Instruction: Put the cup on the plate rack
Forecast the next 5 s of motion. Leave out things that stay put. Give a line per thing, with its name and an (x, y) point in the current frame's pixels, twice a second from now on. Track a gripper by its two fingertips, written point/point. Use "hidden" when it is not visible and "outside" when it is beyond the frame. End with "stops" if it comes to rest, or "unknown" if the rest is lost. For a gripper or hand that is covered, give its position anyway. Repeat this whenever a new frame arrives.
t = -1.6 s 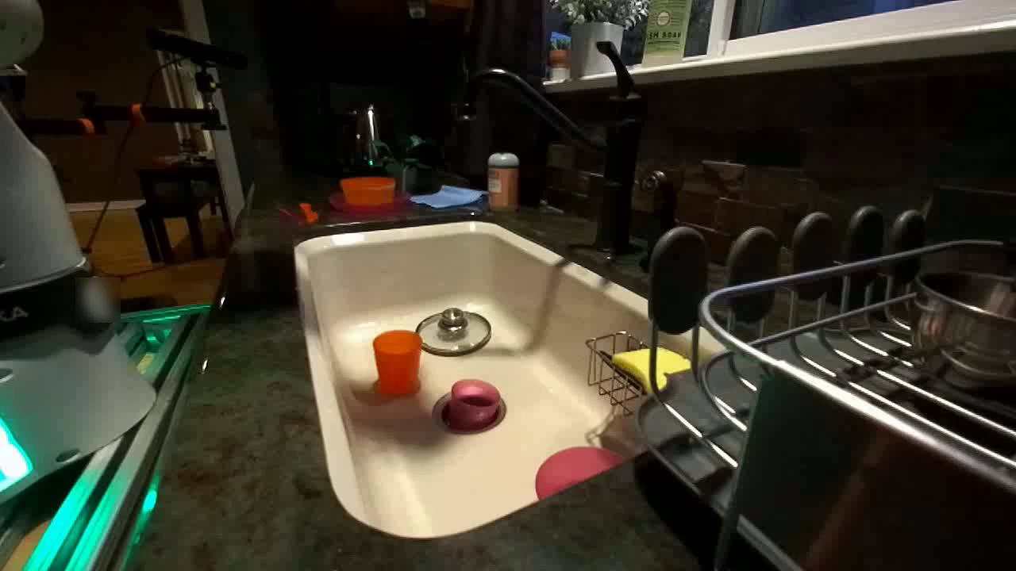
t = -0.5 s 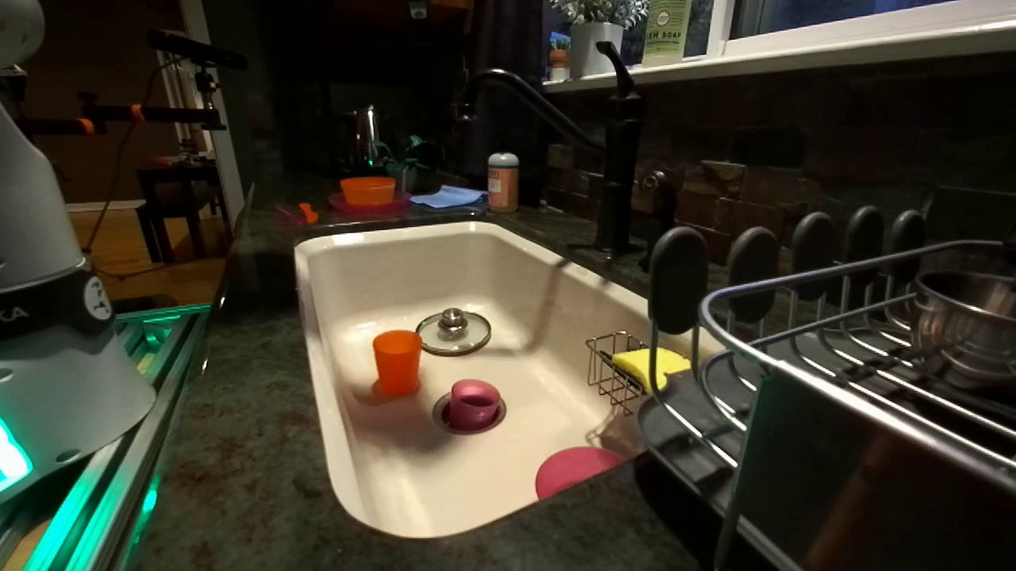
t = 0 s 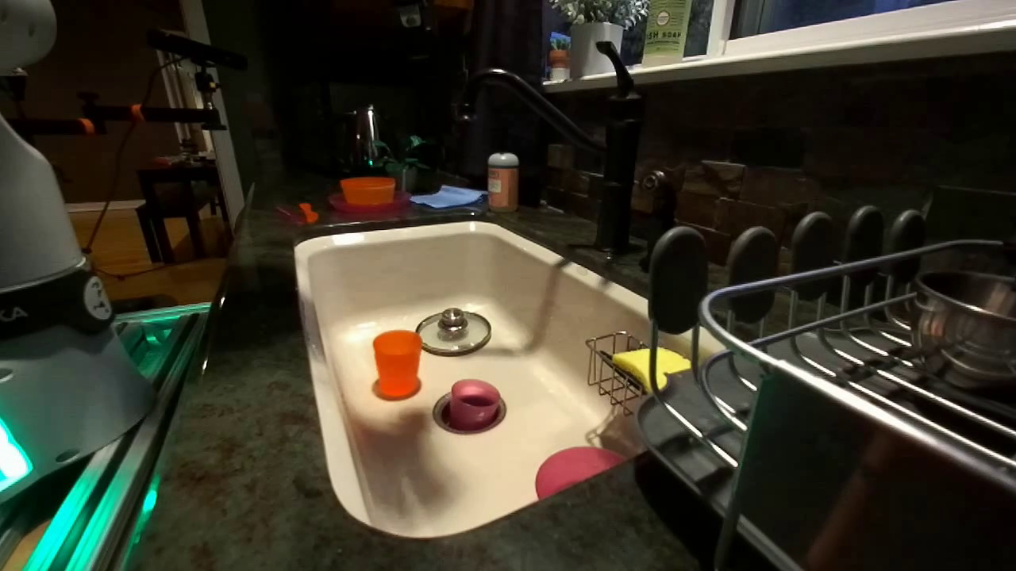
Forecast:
gripper: (423, 57)/(435, 76) (440, 108)/(451, 108) (444, 195)/(441, 179) (443, 278)/(427, 253) (443, 283)/(427, 258) (452, 281)/(433, 256) (470, 334)/(444, 303) (455, 402)/(440, 365) (449, 429)/(442, 389) (475, 428)/(467, 387) (475, 428)/(470, 388)

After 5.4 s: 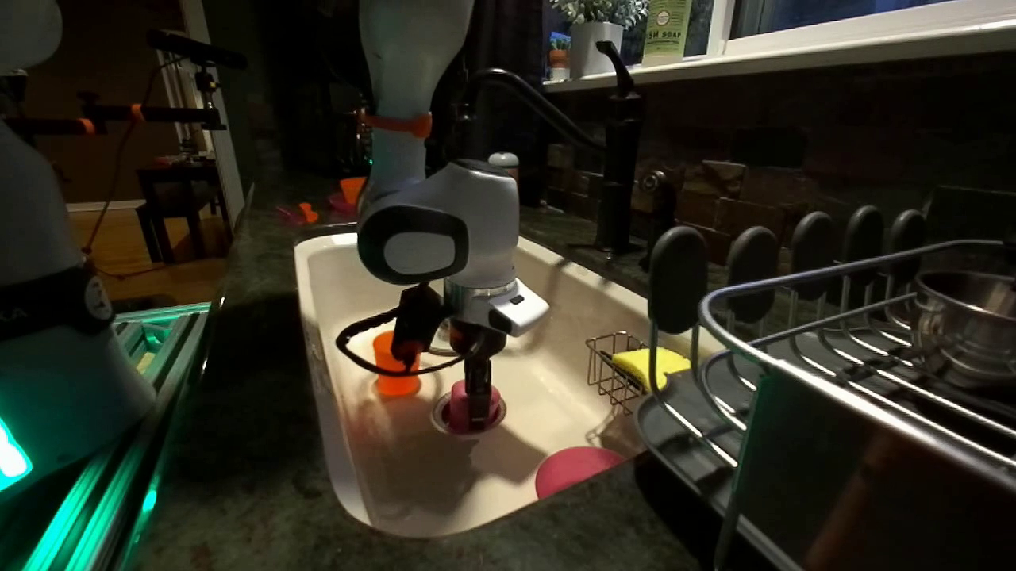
pink plastic cup: (473, 408) (469, 407) (475, 397) (471, 367) (509, 323) (575, 257) (630, 180) (681, 126) (729, 97) (776, 68) (882, 81)
gripper: (477, 426)/(475, 401) (470, 415)/(470, 413) (476, 399)/(476, 397) (472, 368)/(472, 366) (512, 320)/(512, 318) (579, 247)/(579, 246) (629, 164)/(629, 163) (682, 78)/(683, 78) (667, 96)/(668, 96) (729, 44)/(731, 44) outside

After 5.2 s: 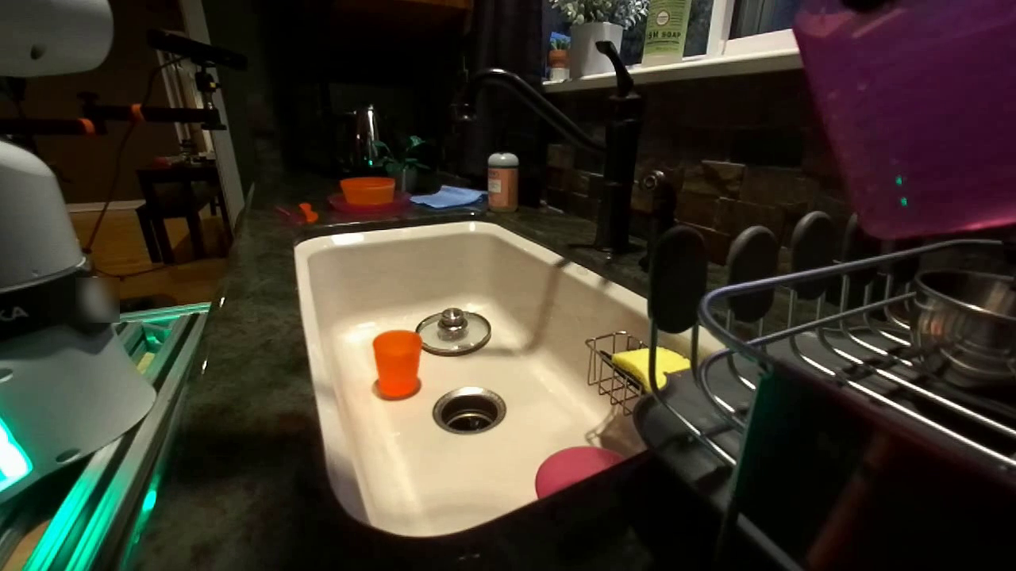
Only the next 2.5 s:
pink plastic cup: (937, 95) (935, 238) (933, 362) stops
gripper: outside (924, 147)/(939, 149) (836, 84)/(863, 98) (634, 8)/(655, 52) (515, 146)/(517, 148) (496, 228)/(467, 215)

